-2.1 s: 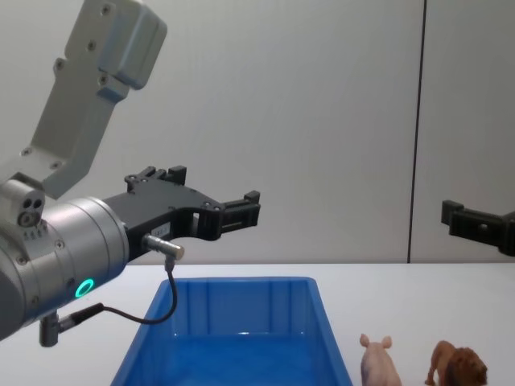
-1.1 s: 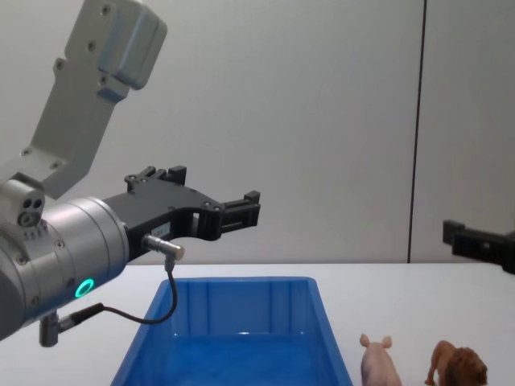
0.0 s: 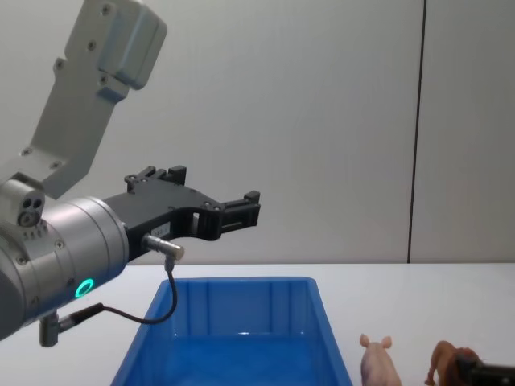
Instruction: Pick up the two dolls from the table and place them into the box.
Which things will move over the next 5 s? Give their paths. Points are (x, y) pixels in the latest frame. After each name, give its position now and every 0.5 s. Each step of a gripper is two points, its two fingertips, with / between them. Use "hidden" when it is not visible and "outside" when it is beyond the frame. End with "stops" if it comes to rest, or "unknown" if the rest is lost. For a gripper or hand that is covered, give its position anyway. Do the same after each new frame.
brown toy lion: (457, 370) (455, 369) (452, 368) (450, 337) (410, 253) (318, 280) (230, 381) (226, 384) stops
right gripper: (464, 369)/(513, 338) (452, 376)/(498, 354) (439, 384)/(482, 370) (438, 349)/(480, 335) (397, 266)/(438, 251) (312, 247)/(349, 229) (262, 265)/(315, 237) (292, 275)/(350, 242) (337, 312)/(398, 279) (376, 356)/(439, 322) (373, 384)/(436, 358)

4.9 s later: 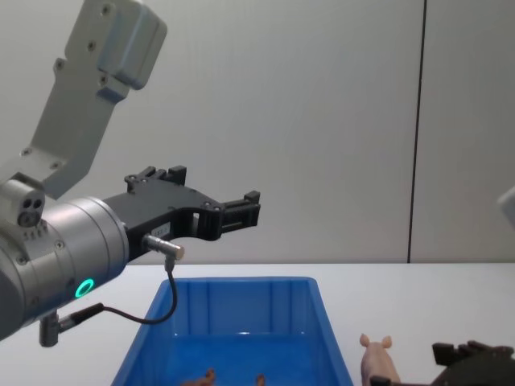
pink toy pig: (379, 368) (379, 368) (368, 331) (358, 294) (347, 257) (279, 305) (212, 352) stops
left gripper: (179, 175)/(253, 201) (179, 175)/(253, 201) (179, 175)/(253, 201) (179, 175)/(253, 201) (179, 175)/(253, 201) (179, 175)/(253, 201) (179, 175)/(253, 201) (179, 175)/(253, 201) (168, 179)/(242, 207) (85, 221)/(163, 253) (0, 289)/(82, 321)
right gripper: (378, 384)/(442, 354) (352, 384)/(415, 375) (348, 351)/(402, 339) (344, 315)/(389, 303) (340, 280)/(377, 268) (300, 280)/(349, 261) (261, 281)/(322, 254) (327, 285)/(385, 253) (360, 289)/(417, 254) (371, 289)/(426, 254) (373, 289)/(429, 254)

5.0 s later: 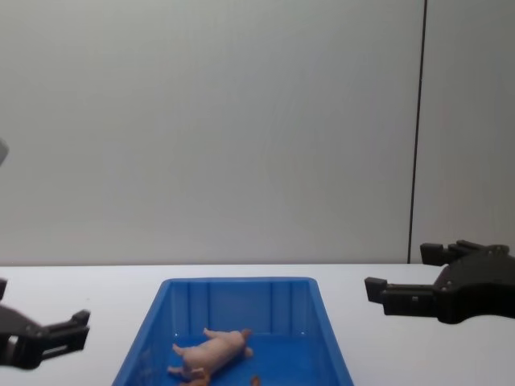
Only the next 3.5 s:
blue toy figure: hidden hidden hidden hidden (87, 361) (136, 302) (185, 243) (215, 207)
left gripper: (0, 289)/(82, 321) (0, 338)/(69, 364) outside outside outside outside outside (190, 209)/(230, 226)

